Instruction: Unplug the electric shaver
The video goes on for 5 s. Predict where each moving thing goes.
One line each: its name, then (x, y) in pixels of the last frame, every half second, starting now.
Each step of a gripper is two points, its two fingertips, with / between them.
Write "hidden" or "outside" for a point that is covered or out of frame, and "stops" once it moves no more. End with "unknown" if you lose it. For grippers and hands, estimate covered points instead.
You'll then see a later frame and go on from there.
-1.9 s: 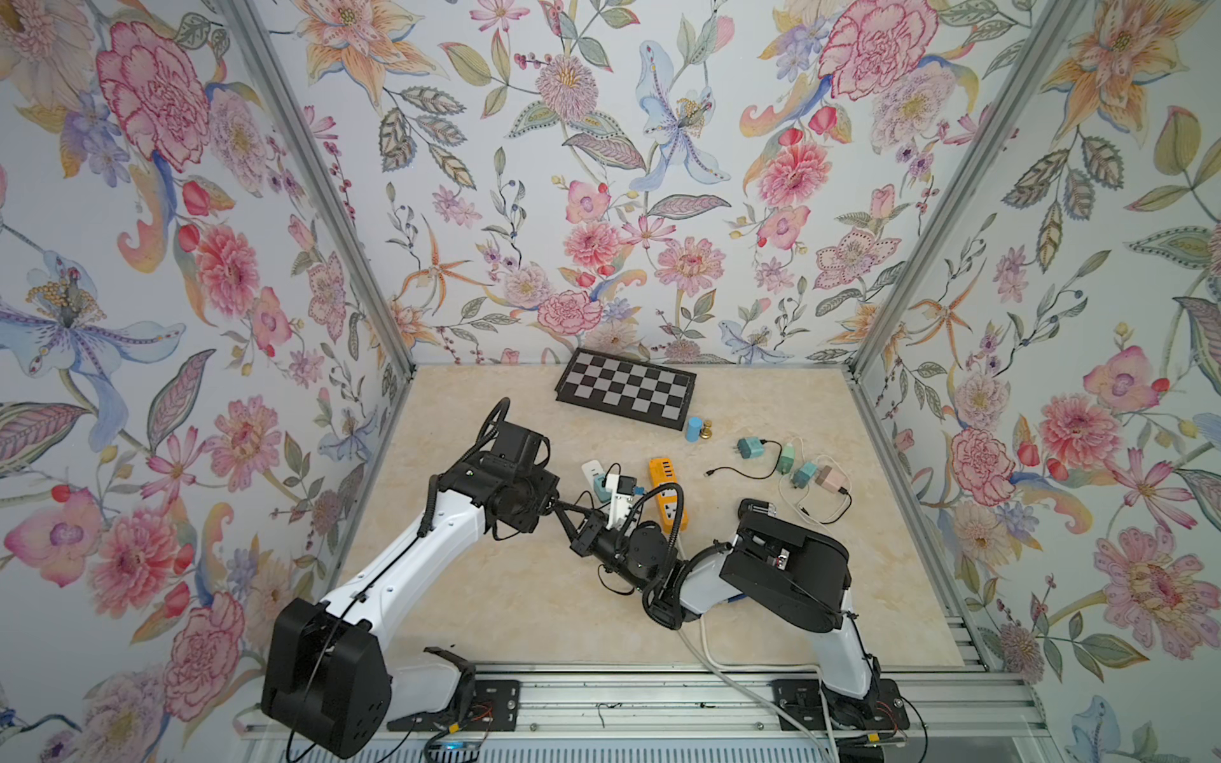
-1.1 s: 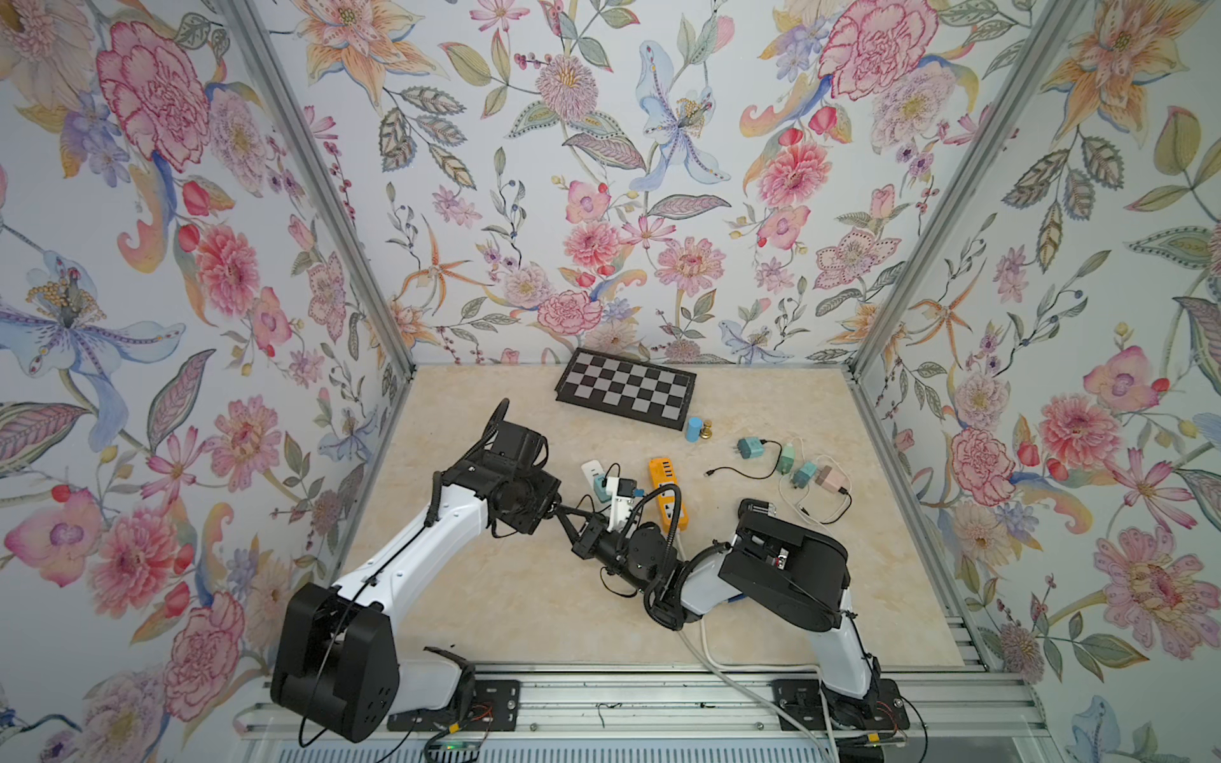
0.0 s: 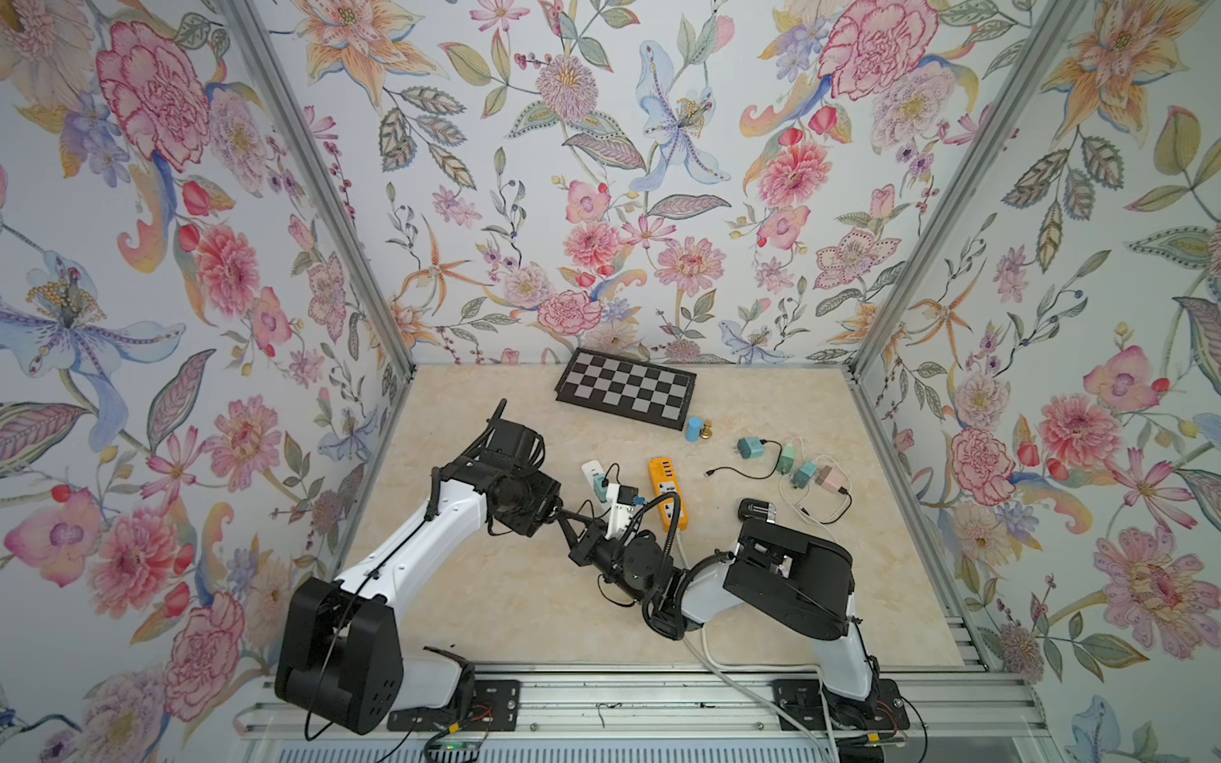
black electric shaver: (544, 504) (544, 502) (534, 502) (511, 498) (499, 495) (498, 493) (498, 486) (546, 460) (661, 476) (724, 505) (730, 533)
robot's left gripper: (539, 520)/(554, 493) (538, 517)/(554, 491) (529, 515)/(543, 488) (498, 517)/(514, 491) (492, 498)/(513, 475) (483, 501)/(507, 481) (480, 491)/(507, 475) (519, 464)/(549, 458) (636, 445)/(665, 456) (709, 488)/(732, 509) (720, 518)/(739, 542)
robot's right gripper: (560, 512)/(561, 512) (560, 510)/(561, 510) (555, 508)/(556, 508) (566, 492)/(567, 492) (550, 534)/(554, 534) (543, 563)/(560, 558) (540, 578)/(561, 565) (602, 525)/(624, 516) (774, 476)/(800, 487) (813, 473)/(840, 491) (811, 473)/(837, 491)

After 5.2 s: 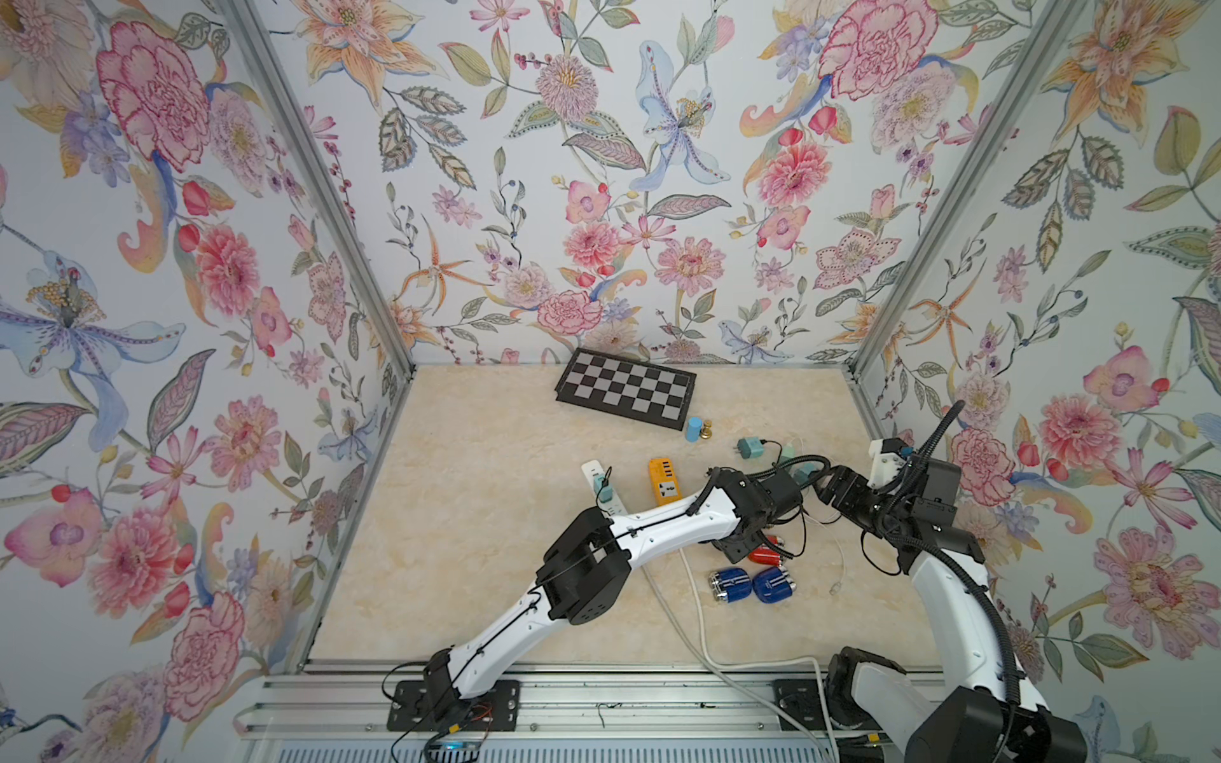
robot's left gripper: (717, 524)/(736, 548) (713, 533)/(731, 557) (709, 524)/(734, 558) (633, 404)/(674, 414) (537, 446)/(573, 433) (561, 465)/(592, 448) (576, 473)/(605, 456) (586, 482)/(608, 468) (587, 482)/(604, 472) stops
robot's right gripper: (810, 475)/(836, 493) (808, 480)/(835, 498) (808, 479)/(834, 496) (715, 464)/(745, 458) (617, 519)/(641, 496) (599, 506)/(621, 488) (592, 498)/(607, 486) (595, 501)/(608, 491) stops

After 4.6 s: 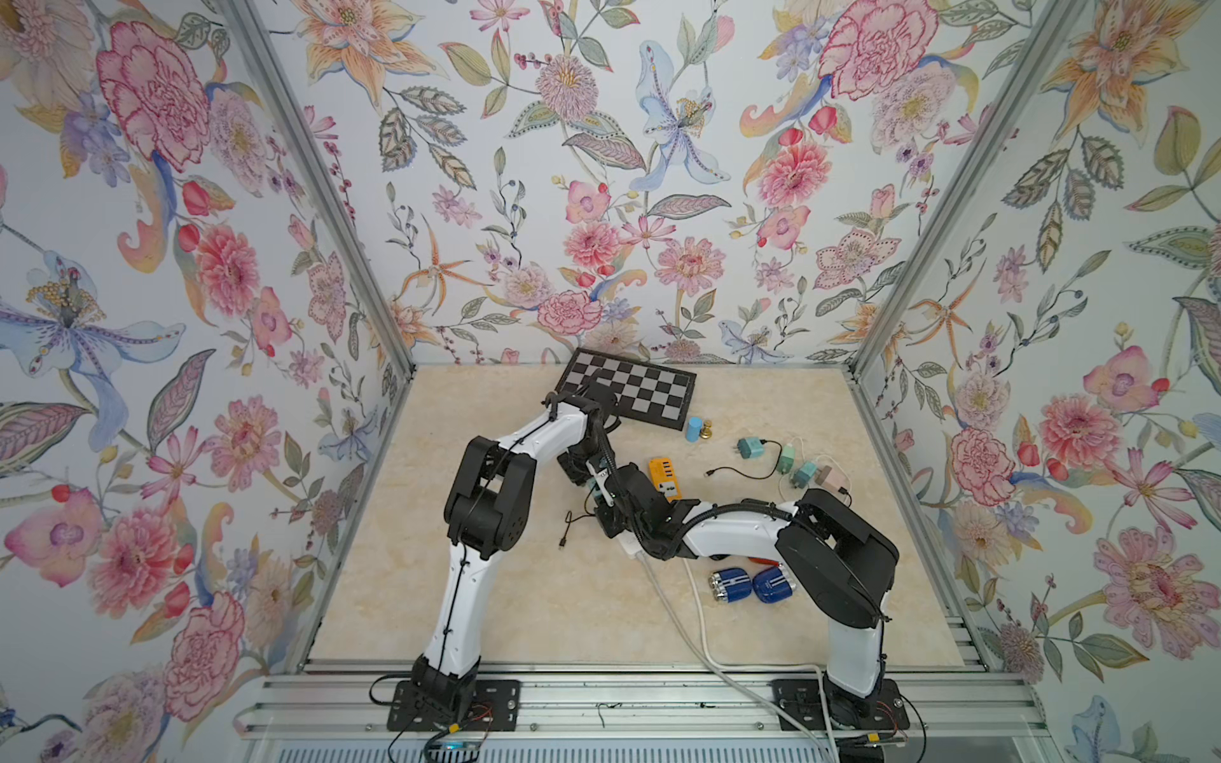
teal charger plug: (599, 494) (599, 494) hidden hidden hidden (607, 501) (617, 504) stops
white power strip: (610, 509) (612, 513) (613, 514) (614, 514) (615, 516) (622, 519) (628, 521) stops
robot's right gripper: (595, 500)/(604, 494) (595, 505)/(604, 498) (593, 511)/(602, 504) (598, 509)/(607, 503) (565, 508)/(565, 507) (601, 506)/(617, 494) (614, 513)/(634, 495) (613, 516)/(634, 497) (607, 508)/(623, 494) stops

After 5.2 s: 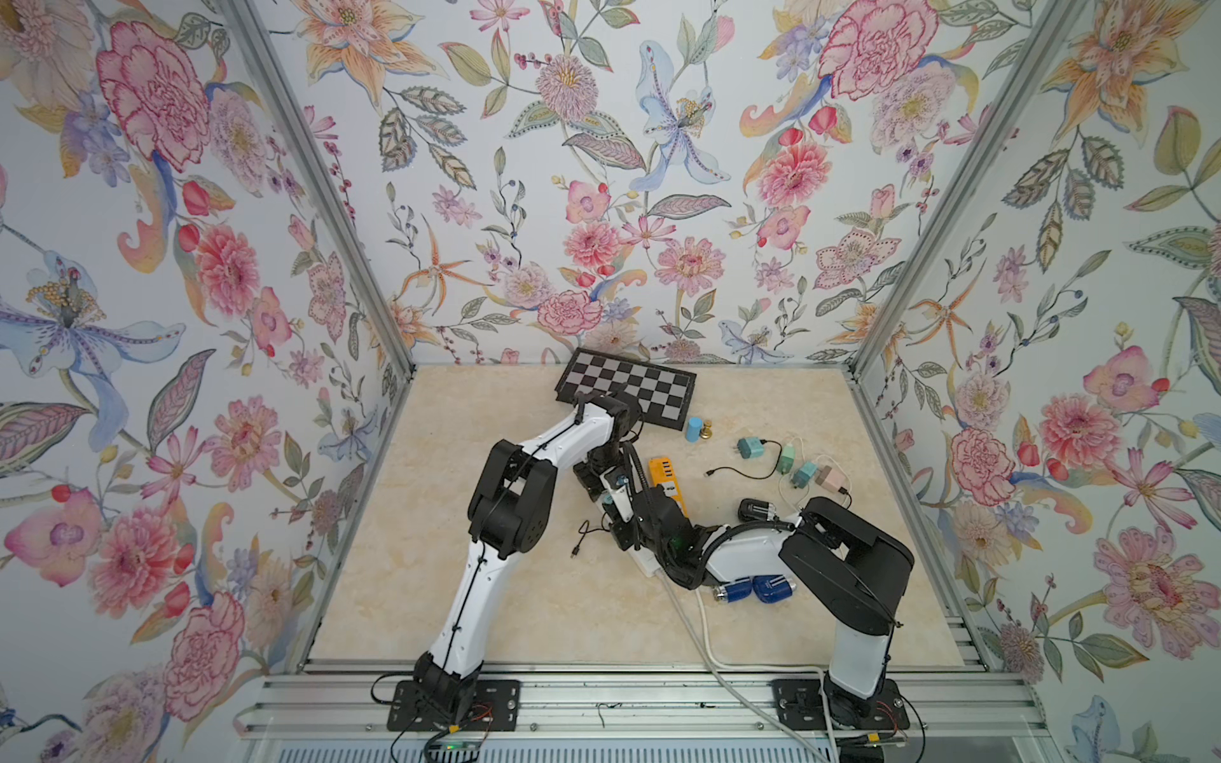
teal charger plug: (616, 507) (618, 509) (620, 510) (622, 511) (651, 497) (679, 483) (708, 469) (798, 466) (846, 482) (859, 502) (859, 508)
black charging cable: (593, 528) (595, 528) (597, 527) (599, 526) (630, 518) (660, 509) (691, 500) (791, 500) (828, 505) stops
robot's left gripper: (595, 499)/(611, 491) (597, 502)/(613, 493) (592, 507)/(608, 499) (598, 505)/(615, 497) (597, 508)/(614, 500) (598, 506)/(614, 498) (594, 488)/(621, 477) (585, 457)/(617, 443) (575, 441)/(610, 430) stops
robot's right gripper: (603, 506)/(612, 498) (608, 503)/(617, 497) (598, 514)/(607, 505) (610, 506)/(619, 500) (596, 512)/(605, 504) (614, 500)/(623, 493) (697, 467)/(707, 463) (811, 448)/(821, 452) (849, 474)/(858, 480) (858, 490)/(868, 497) (857, 503)/(867, 510)

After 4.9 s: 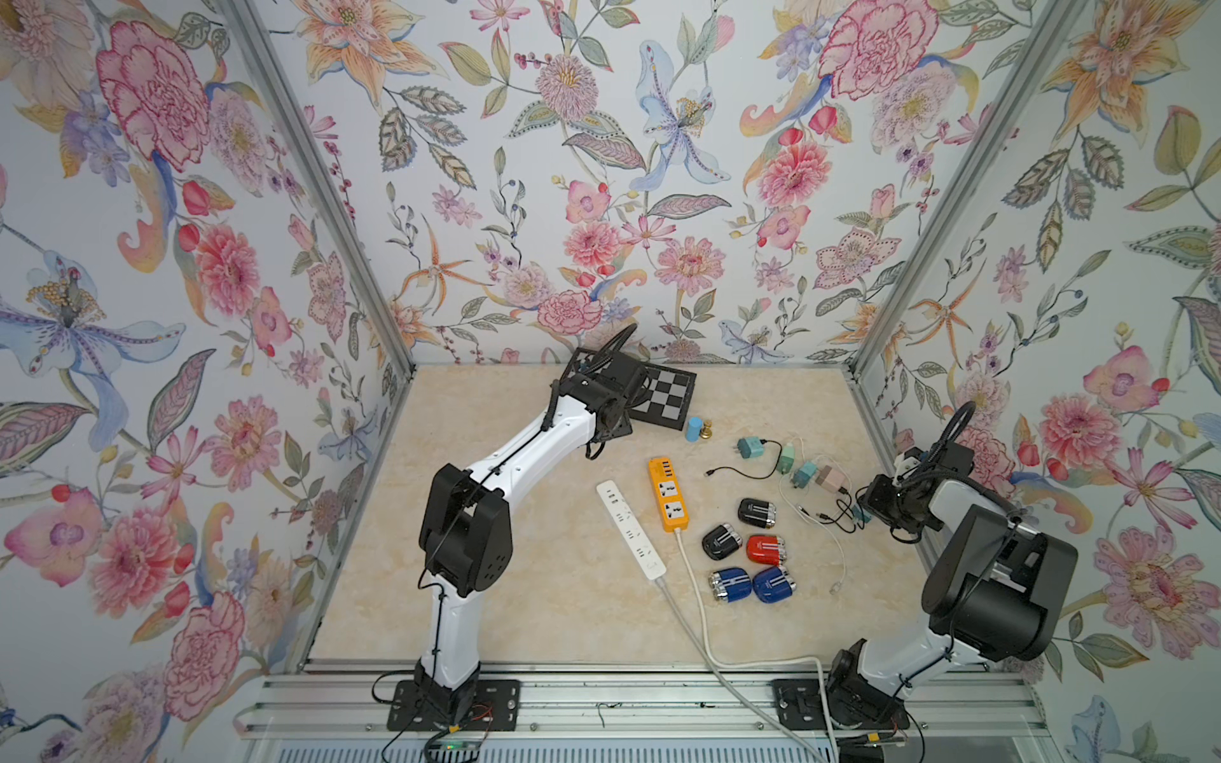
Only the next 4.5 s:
robot's left gripper: (575, 432)/(611, 423) (575, 432)/(611, 424) (573, 439)/(609, 431) (573, 435)/(609, 428) (572, 432)/(609, 427) (532, 432)/(581, 431) (471, 461)/(520, 458) (430, 469)/(480, 461) (416, 470)/(466, 459) (424, 480)/(474, 471)
robot's right gripper: (859, 501)/(869, 508) (851, 494)/(862, 500) (844, 490)/(866, 503) (853, 466)/(880, 480) (854, 474)/(881, 487) (804, 451)/(854, 454) (779, 481)/(827, 482) (770, 477)/(816, 475) stops

